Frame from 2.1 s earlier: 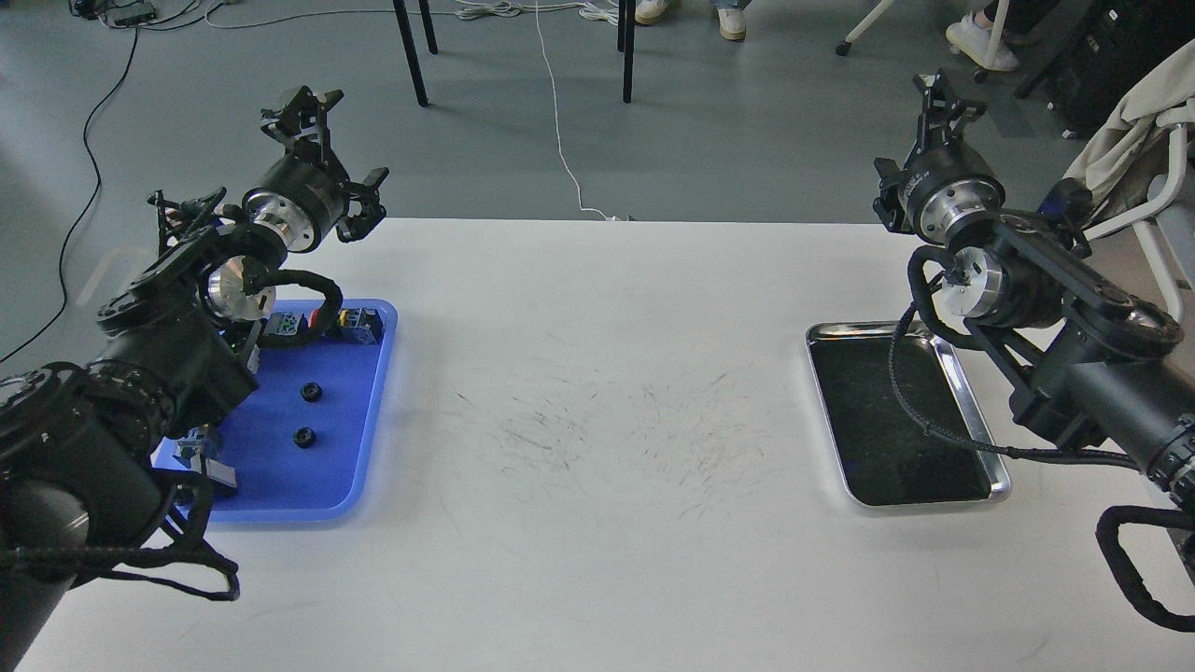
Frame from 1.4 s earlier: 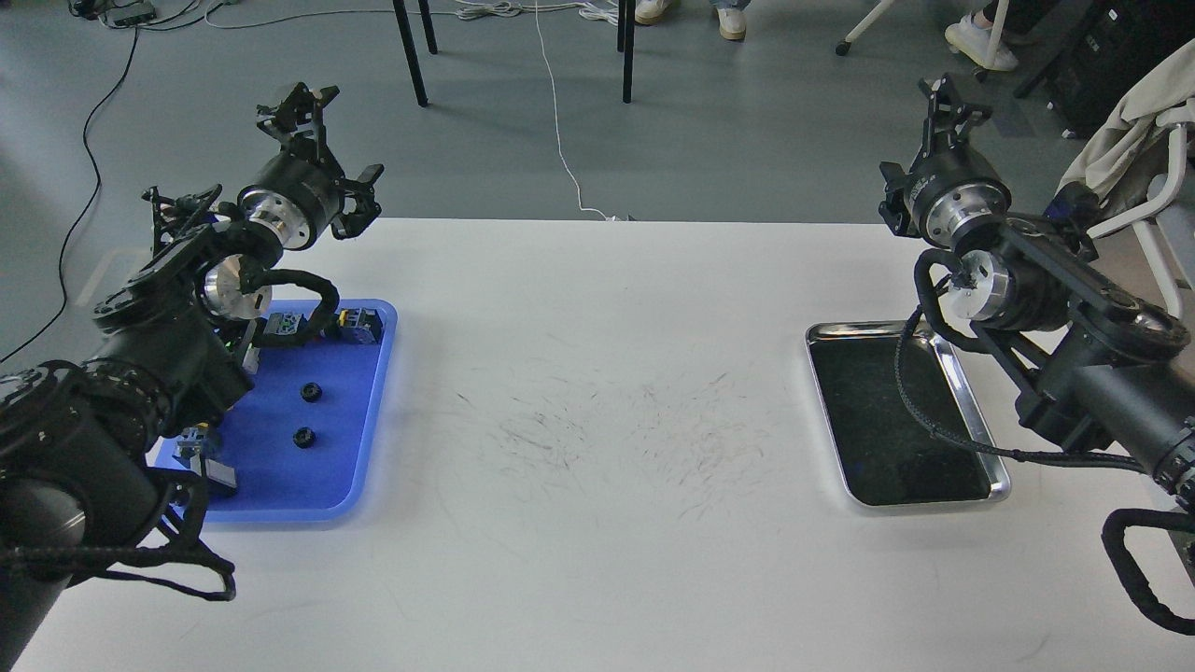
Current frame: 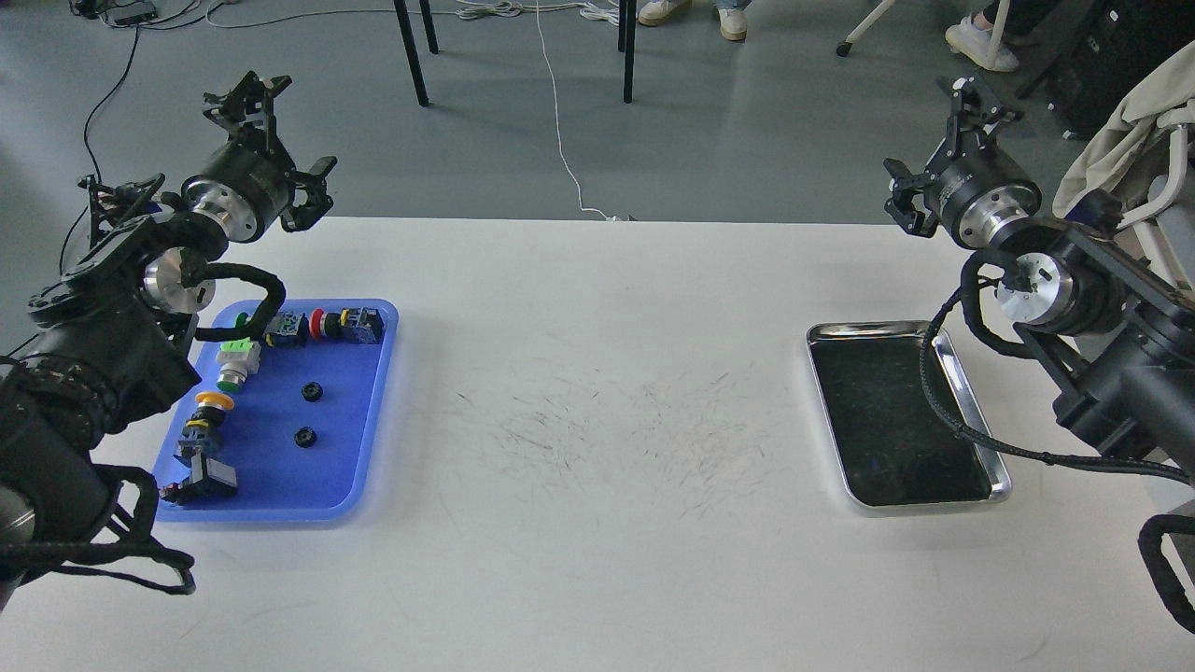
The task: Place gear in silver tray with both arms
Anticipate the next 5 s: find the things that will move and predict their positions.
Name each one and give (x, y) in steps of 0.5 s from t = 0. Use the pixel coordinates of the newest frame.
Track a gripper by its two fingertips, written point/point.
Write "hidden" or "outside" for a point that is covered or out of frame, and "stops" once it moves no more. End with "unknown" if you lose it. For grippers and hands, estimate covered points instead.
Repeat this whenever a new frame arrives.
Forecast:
robot's left gripper: (281, 86)/(326, 158) (267, 84)/(313, 157) (254, 82)/(301, 155) (349, 106)/(385, 179) (378, 104)/(401, 181) (334, 150)/(335, 225) (237, 207)/(218, 278) (199, 244)/(156, 301) (196, 217)/(161, 271) (323, 259)/(273, 279) (351, 302)/(296, 289)
robot's right gripper: (940, 79)/(891, 154) (937, 82)/(889, 157) (932, 85)/(884, 160) (925, 94)/(879, 168) (924, 100)/(879, 173) (922, 99)/(877, 173) (923, 99)/(879, 173) (917, 100)/(874, 174) (913, 103)/(872, 177) (915, 102)/(874, 176) (917, 92)/(875, 167)

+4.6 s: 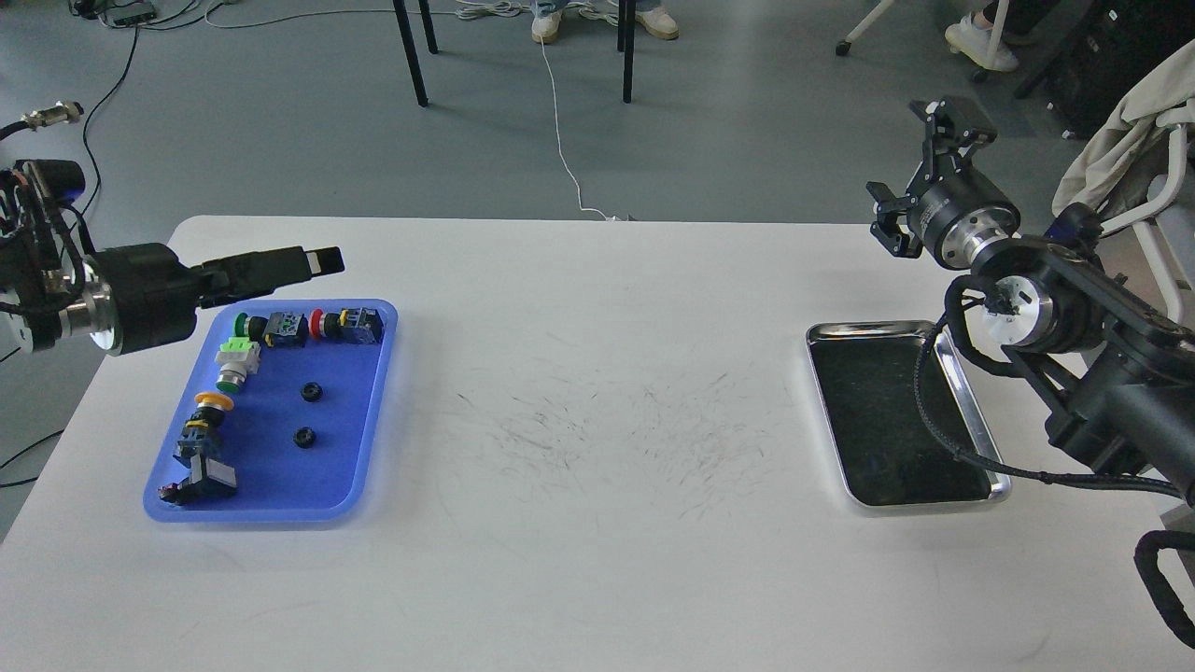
small black gear: (312, 392) hidden hidden hidden hidden (312, 392) (314, 394) (320, 397) (311, 388) (348, 314) (518, 283)
robot's left gripper: (336, 258)/(288, 273) (363, 335)/(311, 321) (356, 370)/(308, 355) (341, 384)/(296, 371) (338, 385)/(295, 371) (338, 391)/(298, 378) (338, 406)/(310, 395) (329, 406)/(319, 402) (324, 403)/(319, 401) (296, 316)/(290, 315) (526, 261)/(522, 259)
robot's right gripper: (913, 103)/(873, 178) (928, 86)/(885, 161) (977, 74)/(925, 150) (967, 76)/(916, 151) (966, 74)/(915, 149) (966, 73)/(915, 149) (965, 76)/(914, 151) (966, 77)/(915, 152) (965, 77)/(915, 153) (963, 85)/(914, 159) (971, 66)/(920, 142)

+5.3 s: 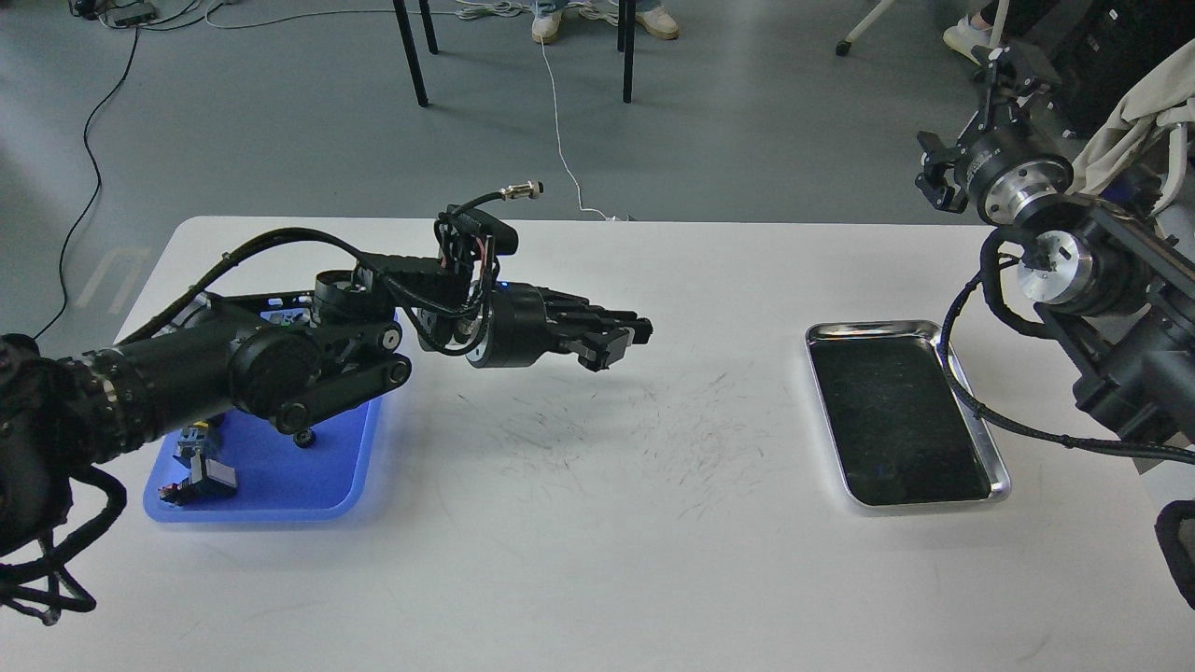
small black gear: (640, 330) (726, 435) (667, 420) (685, 420) (696, 420) (699, 422) (709, 428) (734, 414) (753, 410) (772, 407) (766, 409)
robot's left gripper: (632, 319)/(627, 316) (724, 427)/(720, 423) (666, 418)/(662, 416) (678, 420)/(673, 417) (697, 419)/(691, 416) (702, 422)/(688, 415) (709, 427)/(680, 415) (729, 365)/(692, 355) (554, 127)/(516, 153) (343, 65)/(322, 113) (281, 22)/(273, 81)
robot's right gripper: (977, 50)/(925, 128) (989, 42)/(935, 121) (1003, 33)/(949, 114) (994, 46)/(944, 125) (994, 47)/(944, 127) (993, 46)/(944, 126) (992, 48)/(943, 127) (975, 56)/(931, 135) (955, 80)/(934, 161) (939, 148)/(971, 209) (875, 200)/(941, 203)

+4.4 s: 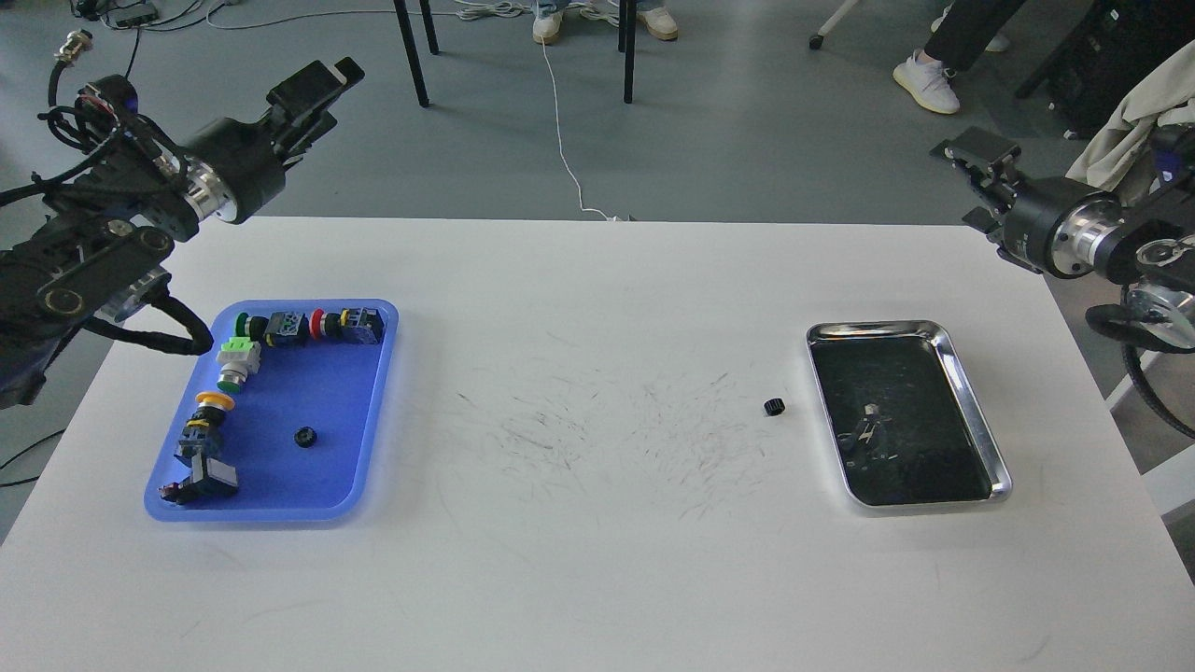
robot's left gripper: (352, 68)/(331, 115) (292, 32)/(279, 88) outside/(218, 57) outside/(198, 45) outside/(181, 39) outside/(169, 38) outside/(165, 39) outside/(162, 45) outside/(162, 48) stops
robot's right gripper: (939, 147)/(965, 210) (882, 197)/(946, 205) (822, 262)/(879, 222) (817, 366)/(846, 300) (798, 389)/(819, 326) (783, 412)/(794, 350) (761, 422)/(767, 369) (761, 431)/(765, 388) (754, 425)/(757, 394) (755, 426)/(757, 405) (757, 408)/(757, 407)

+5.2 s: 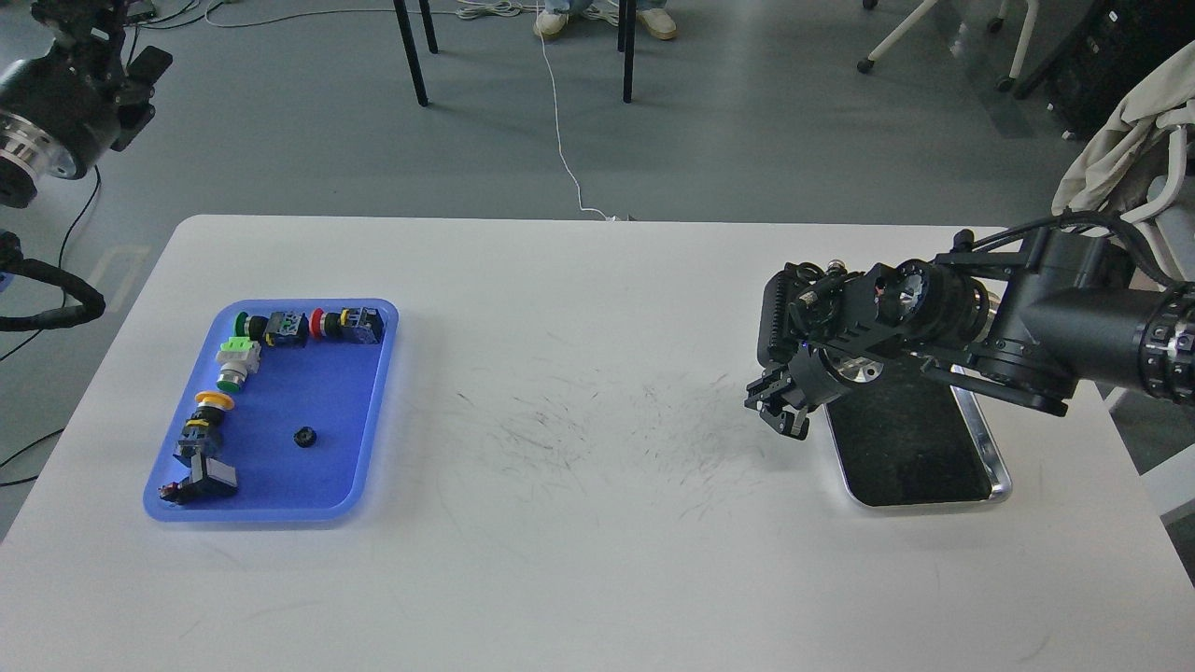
small black gear: (756, 394) (798, 411) (839, 428) (867, 444) (877, 426) (884, 414) (886, 411) (889, 409) stops
robot's left gripper: outside/(155, 51) outside/(160, 54) outside/(161, 56) outside/(159, 56) outside/(155, 55) outside/(133, 51) (90, 11)/(138, 95) (50, 89)/(104, 172) (24, 138)/(37, 215) (77, 201)/(50, 255) (185, 346)/(126, 352)
robot's right gripper: (758, 401)/(758, 400) (880, 322)/(880, 321) (946, 352)/(947, 350) (916, 365)/(934, 328) (835, 264)/(882, 226) (868, 140)/(918, 143) (1019, 34)/(1027, 94) (1103, 39)/(1072, 114) (1093, 51)/(1061, 125) (1093, 52)/(1060, 126) (1085, 65)/(1049, 137)

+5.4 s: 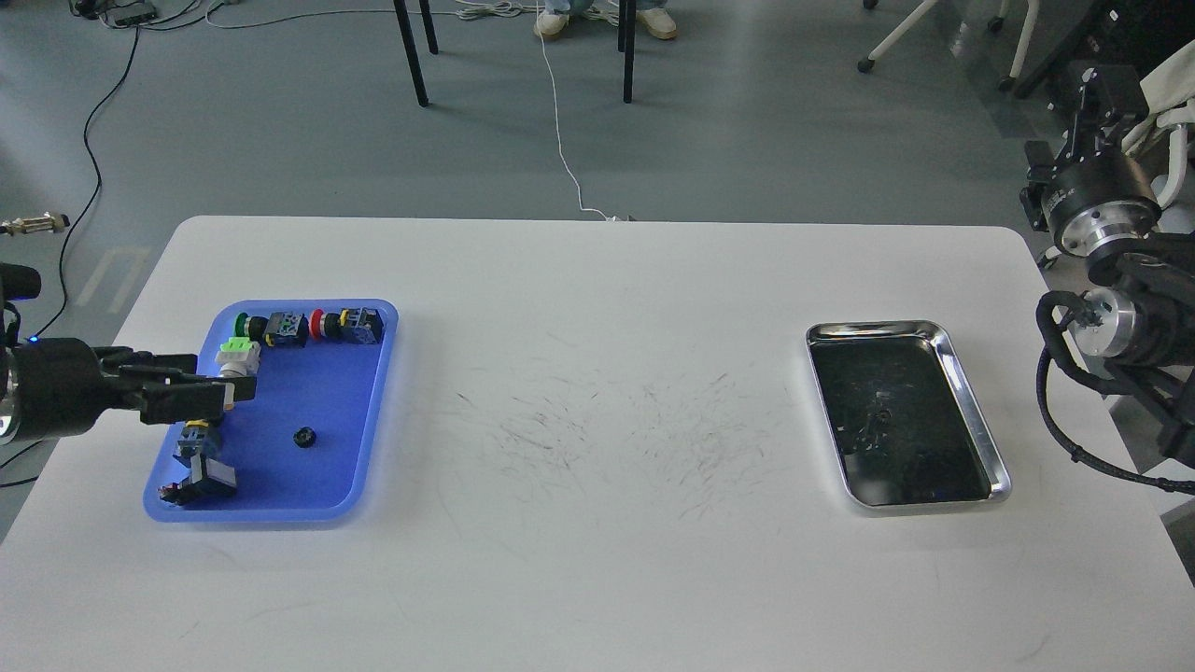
small black gear: (304, 437) (304, 437) hidden hidden (308, 441) (298, 444) (284, 448) (296, 370) (424, 304) (625, 352) (756, 426)
robot's left gripper: (244, 380)/(191, 366) (316, 399)/(273, 374) (355, 415)/(319, 395) (329, 431)/(295, 416) (320, 448)/(293, 435) (311, 454)/(300, 448) (282, 451)/(276, 448) (281, 382)/(275, 379) (400, 295)/(395, 294) (639, 356)/(634, 355) (750, 438)/(748, 437)
robot's right gripper: (1079, 62)/(1036, 135) (1079, 57)/(1032, 130) (1090, 49)/(1040, 123) (1095, 45)/(1042, 118) (1099, 43)/(1046, 117) (1101, 47)/(1049, 121) (1102, 57)/(1050, 130) (1099, 63)/(1049, 135) (1091, 58)/(1044, 131) (1106, 5)/(1053, 83) outside/(1067, 69)

